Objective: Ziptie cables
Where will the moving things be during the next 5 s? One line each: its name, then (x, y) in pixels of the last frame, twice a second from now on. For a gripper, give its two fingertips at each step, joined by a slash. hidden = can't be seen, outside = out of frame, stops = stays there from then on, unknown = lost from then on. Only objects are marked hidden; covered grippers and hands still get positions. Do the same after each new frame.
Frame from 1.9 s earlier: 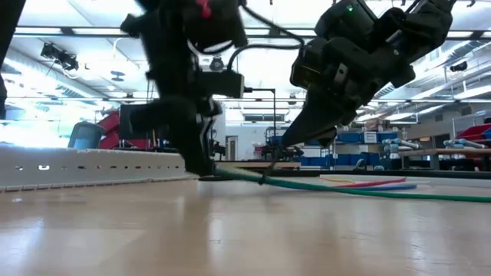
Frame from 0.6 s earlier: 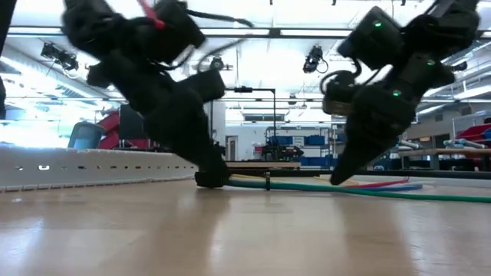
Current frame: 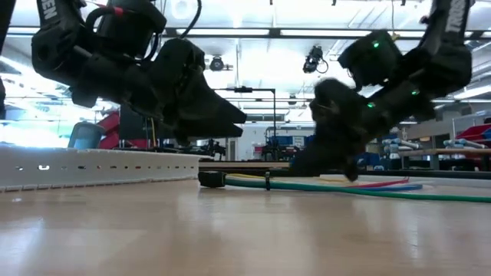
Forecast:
black zip tie: (268, 178) (268, 178) (268, 178) (267, 178) (264, 178) (264, 178) (264, 178) (264, 178) (264, 178) (264, 178) (258, 175)
robot's right gripper: (292, 168)/(293, 171) (263, 160)/(267, 171) (291, 175)/(294, 181) (266, 170)/(270, 176) (262, 166)/(265, 172) (267, 171)/(270, 177) (272, 174)/(275, 180) (267, 165)/(269, 173) (261, 161)/(264, 169) (260, 163)/(264, 170) (234, 173)/(237, 177)

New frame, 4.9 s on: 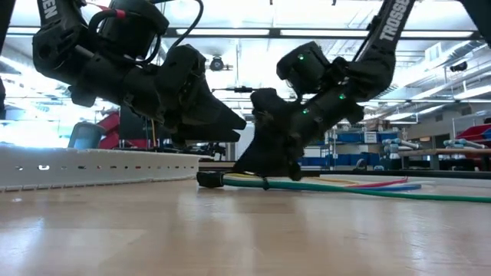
multicolored cable bundle: (321, 186) (325, 186) (327, 186) (329, 186) (331, 186) (335, 184) (334, 185) (332, 185) stops
black zip tie: (259, 177) (252, 162) (253, 150) (256, 140) (257, 140) (258, 145) (257, 144) (254, 141) stops
robot's left gripper: (240, 138)/(245, 126) (236, 146)/(242, 132) (245, 147)/(254, 133) (253, 144)/(258, 134) (268, 132)/(270, 125) (259, 132)/(259, 131) (265, 128)/(266, 118) (263, 131)/(265, 120) (261, 133)/(264, 123) (257, 136)/(258, 131) (258, 133)/(258, 132)
robot's right gripper: (235, 173)/(239, 179) (246, 175)/(246, 175) (252, 150)/(252, 150) (256, 153)/(256, 153) (256, 152)/(256, 152) (257, 154)/(257, 154) (255, 152)/(255, 152) (253, 150)/(253, 150) (250, 146)/(250, 146) stops

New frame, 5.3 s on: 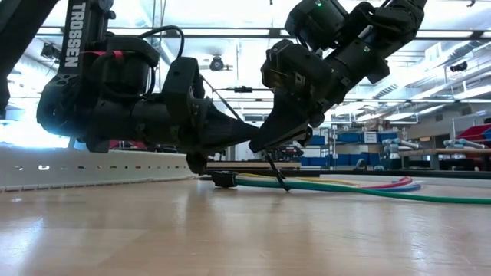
multicolored cable bundle: (331, 186) (331, 186) (331, 186) (331, 186) (331, 186) (331, 186) (339, 186) (341, 185) (342, 185) stops
black zip tie: (254, 138) (254, 138) (254, 138) (254, 138) (255, 139) (255, 139) (271, 138) (276, 133) (278, 132) stops
robot's left gripper: (258, 133)/(258, 133) (258, 133)/(258, 133) (258, 133)/(258, 133) (258, 133)/(258, 133) (258, 133)/(258, 133) (258, 133)/(258, 133) (276, 136)/(276, 136) (280, 130)/(280, 130) (287, 131)/(287, 131) (286, 132)/(286, 132) (289, 128)/(289, 128)
robot's right gripper: (251, 146)/(251, 146) (251, 146)/(251, 146) (251, 145)/(251, 146) (253, 147)/(254, 151) (288, 140)/(289, 142) (326, 133)/(326, 138) (293, 141)/(293, 144) (291, 148)/(291, 152) (294, 159)/(294, 162) (295, 162)/(297, 166) (290, 163)/(290, 164)

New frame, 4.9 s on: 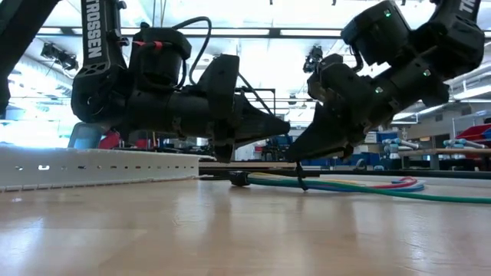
black zip tie: (282, 129) (275, 141) (281, 133) (282, 131) (285, 130) (285, 129) (286, 113) (291, 114) stops
robot's left gripper: (289, 127)/(289, 127) (281, 138)/(281, 138) (289, 128)/(289, 128) (290, 128)/(290, 128) (289, 123)/(289, 123) (290, 126)/(291, 125) (293, 126)/(293, 114) (255, 122)/(254, 112) (212, 123)/(214, 121) (209, 130)/(211, 129) (231, 150)/(235, 152)
robot's right gripper: (286, 157)/(286, 158) (299, 167)/(299, 169) (292, 165)/(292, 166) (294, 169)/(294, 169) (310, 183)/(310, 183) (298, 177)/(298, 179) (294, 159)/(294, 168) (298, 130)/(299, 138) (272, 117)/(274, 121) (246, 148)/(249, 149) (267, 157)/(270, 158)

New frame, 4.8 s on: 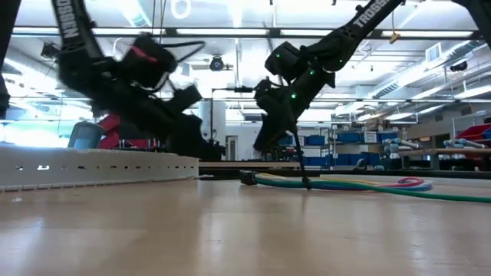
multicolored cable bundle: (353, 186) (353, 186) (353, 186) (353, 186) (353, 186) (353, 186) (352, 186) (345, 187) (344, 187) (342, 187) (336, 184)
black zip tie: (292, 114) (292, 113) (290, 111) (290, 112) (290, 112) (290, 112) (287, 111) (271, 105) (275, 104) (265, 102) (250, 99)
black zip tie: (218, 178) (218, 178) (218, 178) (224, 171) (232, 151) (224, 120) (219, 108) (218, 109) (217, 111) (216, 113) (214, 115)
robot's left gripper: (218, 157)/(221, 158) (249, 155)/(253, 155) (250, 172)/(254, 173) (253, 183)/(254, 183) (262, 136)/(263, 136) (243, 89)/(243, 89) (238, 79)/(238, 79) (238, 80)/(238, 80) (237, 85)/(237, 85) stops
robot's right gripper: (255, 147)/(258, 149) (285, 165)/(288, 166) (307, 147)/(309, 149) (308, 146)/(310, 149) (332, 147)/(334, 148) (367, 161)/(367, 163) (346, 161)/(344, 164) (317, 189)/(317, 189) (302, 157)/(303, 159) (305, 192)/(307, 192) (306, 193)/(306, 193)

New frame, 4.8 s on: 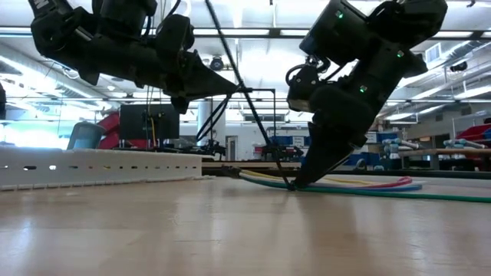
multicolored cable bundle: (339, 187) (332, 179) (325, 171) (318, 168) (316, 167) (317, 168) (317, 169) (319, 169) (320, 169) (322, 169) (321, 164)
black zip tie: (251, 102) (248, 95) (242, 93) (235, 99) (233, 97) (232, 94) (229, 93) (229, 90) (231, 88) (234, 85) (237, 83)
black zip tie: (216, 115) (211, 116) (226, 118) (261, 117) (270, 151) (261, 173) (251, 173) (247, 172) (246, 172) (246, 171) (242, 170)
robot's left gripper: (236, 88)/(236, 88) (228, 83)/(228, 83) (235, 98)/(235, 98) (297, 89)/(297, 89) (299, 86)/(296, 69) (282, 59)/(273, 41) (232, 91)/(231, 82) (219, 128)/(219, 122) (209, 143)/(211, 138) (209, 139)/(210, 132) (196, 135)/(197, 127)
robot's right gripper: (307, 194)/(308, 194) (305, 173)/(305, 173) (287, 156)/(287, 156) (275, 149)/(275, 149) (275, 149)/(275, 149) (276, 148)/(276, 148) (285, 158)/(285, 158) (283, 157)/(283, 157) (283, 157)/(283, 157) (278, 154)/(278, 154) (283, 158)/(283, 158)

